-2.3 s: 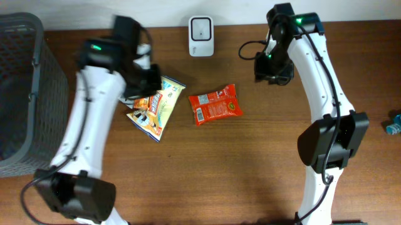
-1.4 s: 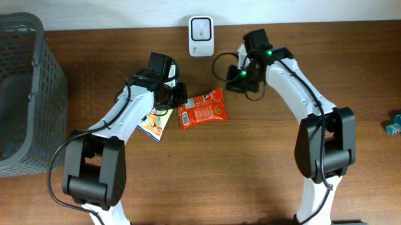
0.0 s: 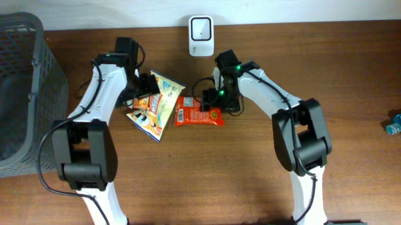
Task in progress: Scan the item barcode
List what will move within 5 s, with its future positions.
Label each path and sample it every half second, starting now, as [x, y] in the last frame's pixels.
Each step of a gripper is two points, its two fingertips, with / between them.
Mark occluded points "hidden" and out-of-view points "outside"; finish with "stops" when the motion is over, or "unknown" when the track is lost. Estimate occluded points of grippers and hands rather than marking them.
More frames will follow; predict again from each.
red snack packet: [199, 111] [218, 107] [220, 110] [204, 117] [200, 94] [197, 36] [273, 14] [392, 88] stops
yellow wipes bag: [157, 105] [157, 105] [157, 105] [157, 105] [157, 105] [157, 105] [157, 105] [157, 105] [178, 95] [200, 85] [221, 75]
small orange tissue pack: [142, 103] [142, 103] [142, 103] [142, 103] [142, 103] [142, 103] [142, 103] [142, 103] [147, 99] [153, 95] [159, 92]
robot's left gripper: [129, 103]/[155, 93] [120, 105]/[147, 95] [120, 105]/[147, 95] [120, 105]/[147, 95] [120, 105]/[147, 95] [120, 106]/[147, 95] [121, 106]/[147, 95] [121, 106]/[147, 95] [124, 101]/[150, 90] [114, 104]/[137, 88] [114, 104]/[137, 88]
robot's right gripper: [200, 110]/[221, 110] [259, 78]/[259, 78] [182, 118]/[200, 113] [195, 107]/[213, 123] [212, 102]/[217, 104] [199, 39]/[203, 41] [280, 12]/[283, 16] [394, 94]/outside [282, 62]/[295, 71] [168, 92]/[179, 89] [229, 62]/[229, 62]

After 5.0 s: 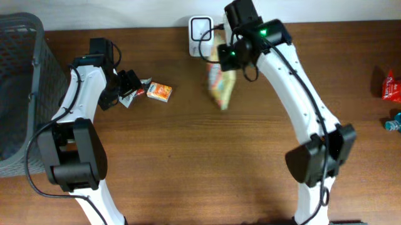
yellow wipes bag: [221, 75] [273, 114] [252, 103] [206, 94] [191, 97] [197, 100] [210, 105] [184, 123] [198, 120] [245, 108] [198, 130]
robot's right gripper: [229, 62]/[229, 62] [222, 105]/[249, 93] [257, 116]/[258, 116] [226, 93]/[226, 93] [217, 84]/[217, 84] [183, 90]/[183, 90] [164, 89]/[164, 89] [211, 106]/[230, 107] [196, 109]/[196, 109] [249, 87]/[249, 87] [208, 88]/[208, 88]

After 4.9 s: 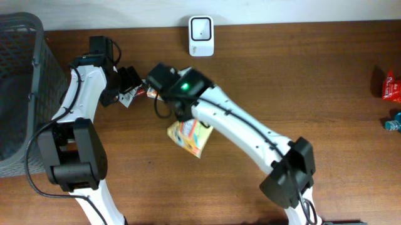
yellow wipes bag: [191, 133] [227, 120] [249, 112] [206, 90] [172, 71] [175, 65] [174, 84] [177, 96] [189, 94] [245, 92] [217, 88]
small orange tissue pack: [159, 92] hidden hidden hidden [159, 92] [159, 92] hidden hidden hidden [189, 107] [189, 107]
silver and red wrapper: [133, 92] hidden [133, 91] hidden [133, 91] [133, 91] [144, 111] [147, 116] stops
robot's left gripper: [114, 100]/[137, 85] [202, 97]/[206, 96] [198, 105]/[214, 97] [225, 111]/[225, 111] [146, 65]/[146, 65] [199, 98]/[199, 98] [162, 95]/[162, 95] [141, 71]/[171, 66] [96, 80]/[125, 65] [100, 81]/[126, 68] [152, 83]/[155, 83]
robot's right gripper: [197, 108]/[197, 108] [210, 85]/[217, 85] [242, 95]/[270, 95] [266, 104]/[293, 107] [264, 100]/[291, 103] [305, 88]/[330, 100] [300, 88]/[324, 99] [257, 83]/[279, 89] [177, 102]/[184, 99] [244, 83]/[244, 83] [247, 92]/[249, 94]

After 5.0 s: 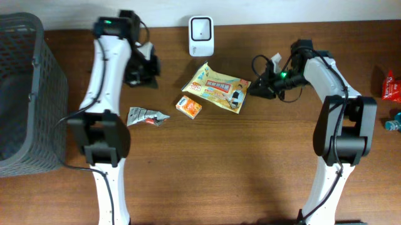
yellow wipes bag: [217, 88] [217, 88] [208, 89] [214, 92] [282, 108] [304, 114] [299, 119] [270, 123] [242, 128] [219, 128] [224, 124]
small orange tissue pack: [189, 107] [152, 102] stops
robot's left gripper: [152, 83]/[155, 83] [165, 100]/[165, 100] [184, 89]/[184, 89] [136, 76]/[163, 69] [137, 80]/[165, 73] [148, 82]/[175, 75] stops
robot's right gripper: [247, 92]/[249, 94] [244, 95]/[244, 95] [239, 99]/[239, 99] [217, 82]/[237, 86] [286, 67]/[286, 67] [268, 92]/[296, 87] [294, 98]/[299, 98] [222, 102]/[222, 102] [204, 121]/[226, 103] [219, 111]/[219, 111] [217, 104]/[217, 104]

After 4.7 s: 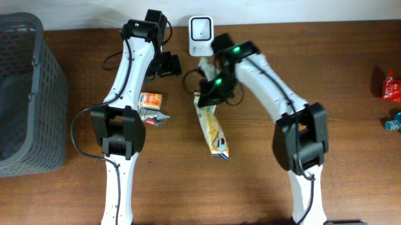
yellow wipes bag: [211, 126] [233, 124] [236, 120] [220, 114] [221, 115] [223, 113] [222, 114] [219, 112] [218, 108] [216, 103] [215, 101]
robot's left gripper: [148, 81]/[176, 74] [148, 81]/[176, 74] [158, 79]/[165, 77] [172, 80]/[176, 79] [205, 96]/[205, 96] [205, 103]/[205, 103] [129, 77]/[157, 68] [106, 82]/[133, 70] stops
robot's right gripper: [199, 107]/[199, 107] [262, 102]/[273, 111] [246, 117]/[248, 117] [216, 106]/[227, 106] [233, 124]/[235, 125] [237, 123]/[239, 123] [220, 120]/[246, 112] [207, 121]/[224, 110] [193, 79]/[193, 79] [196, 101]/[204, 104] [206, 103]/[226, 94]

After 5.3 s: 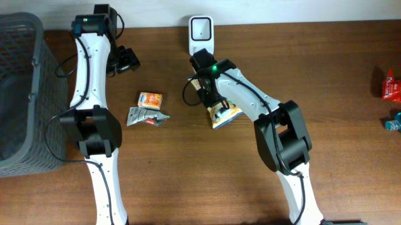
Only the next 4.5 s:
yellow wipes bag: [215, 100] [205, 62] [235, 48] [327, 69] [379, 90] [375, 104] stops
small orange tissue pack: [150, 101] [150, 101] [150, 101] [150, 101] [150, 101] [150, 101] [150, 101] [152, 99] [162, 95] [161, 92]
robot's left gripper: [106, 83]/[133, 70] [106, 83]/[133, 70] [106, 83]/[133, 70] [106, 83]/[133, 70] [106, 83]/[133, 70] [106, 83]/[133, 70] [110, 69]/[135, 55] [146, 109]/[162, 108] [174, 90]/[175, 90] [146, 94]/[151, 92]
robot's right gripper: [213, 101]/[217, 98] [197, 30]/[197, 30] [216, 33]/[216, 33] [223, 27]/[223, 27] outside [269, 63]/[294, 79] [237, 76]/[265, 78] [244, 74]/[272, 78] stops

